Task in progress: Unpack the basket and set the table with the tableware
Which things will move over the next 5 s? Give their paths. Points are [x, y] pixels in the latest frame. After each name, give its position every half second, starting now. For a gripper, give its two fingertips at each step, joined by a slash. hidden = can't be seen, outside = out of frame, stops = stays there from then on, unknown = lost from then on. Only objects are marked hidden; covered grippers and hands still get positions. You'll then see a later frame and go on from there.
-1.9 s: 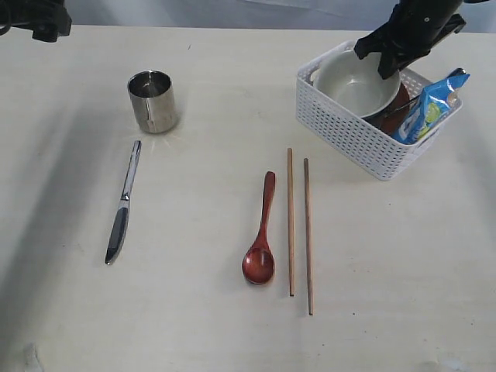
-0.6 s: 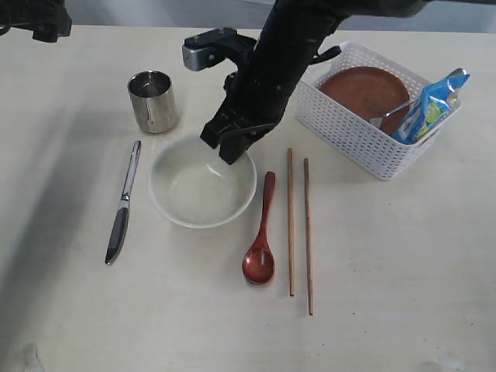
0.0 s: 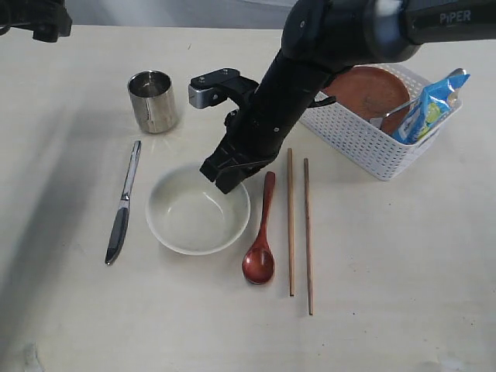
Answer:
metal fork: [413, 102] [413, 102] [413, 102] [413, 102] [413, 102] [414, 103] [419, 102] [428, 92] [416, 73] [391, 51] [357, 45]
robot's left gripper: outside/[33, 26] outside/[34, 26] outside/[34, 26] outside/[34, 26] outside/[34, 26] outside/[34, 26] outside/[34, 26] outside/[34, 26] outside/[35, 26] [55, 13]/[127, 47] [207, 63]/[242, 110]
robot's right gripper: [221, 187]/[223, 185] [214, 182]/[243, 158] [451, 2]/outside [468, 62]/outside [460, 61]/[490, 75] [449, 73]/[475, 88] [457, 74]/[467, 80] [467, 63]/[468, 64] [485, 7]/[485, 7] outside outside

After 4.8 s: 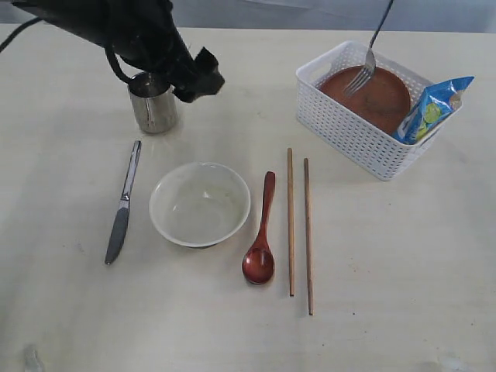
metal fork: [375, 39] [331, 54] [287, 68] [274, 63] [273, 61] [266, 55] [241, 73] [211, 99] [163, 154] [125, 204] [142, 204]
robot's left gripper: [139, 31]/[195, 74] [240, 49]/[263, 105] [203, 11]/[218, 48] [252, 19]/[268, 58] [256, 26]/[263, 47] [259, 32]/[259, 32] [260, 33]/[260, 33] [196, 105]/[196, 105] [122, 166]/[123, 166] [129, 198]/[129, 197] [151, 192]/[152, 192]

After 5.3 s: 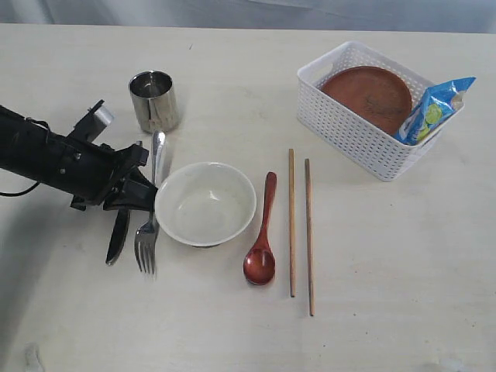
white bowl: [205, 204] [205, 204] [222, 202] stops
metal fork: [152, 204] [150, 214] [161, 219] stops
robot's left gripper: [153, 195]/[153, 194] [151, 204]/[153, 203] [146, 194]/[164, 180] [113, 171]/[126, 154] [86, 27]/[86, 27] outside outside outside outside outside outside
robot's right gripper: outside outside outside outside outside outside [457, 7]/outside [407, 26]/[440, 21] [388, 56]/[417, 52] [425, 10]/outside [429, 86]/[419, 55]

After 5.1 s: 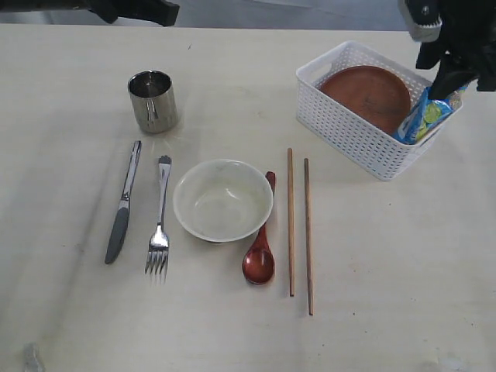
blue chip bag: [427, 115] [400, 76] [373, 38] [319, 27] [246, 35] [228, 71] [221, 102] [226, 118] [234, 124] stops
robot's right gripper: [433, 102]/[420, 72] [420, 119]/[408, 102] [442, 37]/[441, 36] outside [266, 10]/[266, 11] [238, 71]/[239, 71] [235, 82]/[244, 89] [244, 50]/[271, 63] [257, 65]/[257, 65] [230, 121]/[230, 121] outside

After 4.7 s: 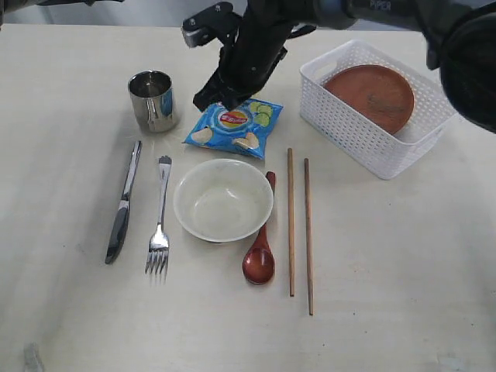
brown plate: [368, 100] [368, 100] [368, 100] [368, 100] [371, 98] [368, 93] [365, 49] [345, 69] [321, 130] [326, 121] [322, 121]
robot's right gripper: [226, 100]/[226, 100] outside [426, 50]/[426, 50] [394, 89]/[424, 98] [387, 98]/[415, 106] [392, 98]/[403, 101] [416, 18]/[423, 21] [390, 66]/[397, 71] [367, 137]/[372, 143] [364, 130]/[369, 137] [364, 123]/[370, 130]

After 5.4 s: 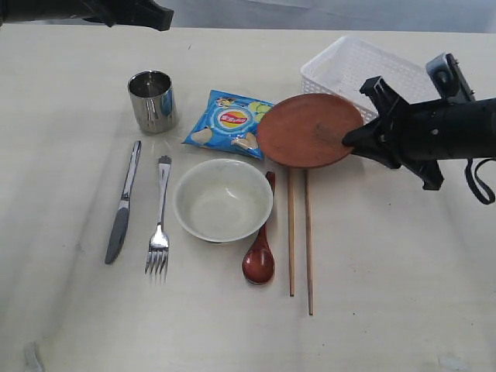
blue chip bag: [234, 124] [233, 123] [229, 119] [222, 117] [216, 118] [208, 119] [208, 118] [203, 116] [196, 114] stops
brown plate: [310, 130] [312, 141] [311, 121] [301, 115] [297, 115] [291, 118] [290, 116] [279, 114] [274, 117] stops
white plastic basket: [381, 102] [384, 98] [396, 91] [399, 86] stops
steel cup: [153, 102] [153, 102] [153, 102] [153, 102] [152, 102] [150, 102] [150, 102] [144, 101] [136, 100] stops
wooden chopstick: [291, 222] [291, 222] [291, 222] [290, 222] [289, 222] [287, 221] [283, 224] [284, 230] stops
robot's right gripper: [348, 140]/[353, 146] [346, 148]/[351, 155] [344, 129]/[348, 135] [334, 126]/[338, 132] [327, 122]/[330, 127] [325, 126]/[329, 132] [325, 122]/[339, 139] [298, 71]/[312, 91] [313, 40]/[336, 47] [240, 81]/[262, 66] [191, 133]/[208, 100]

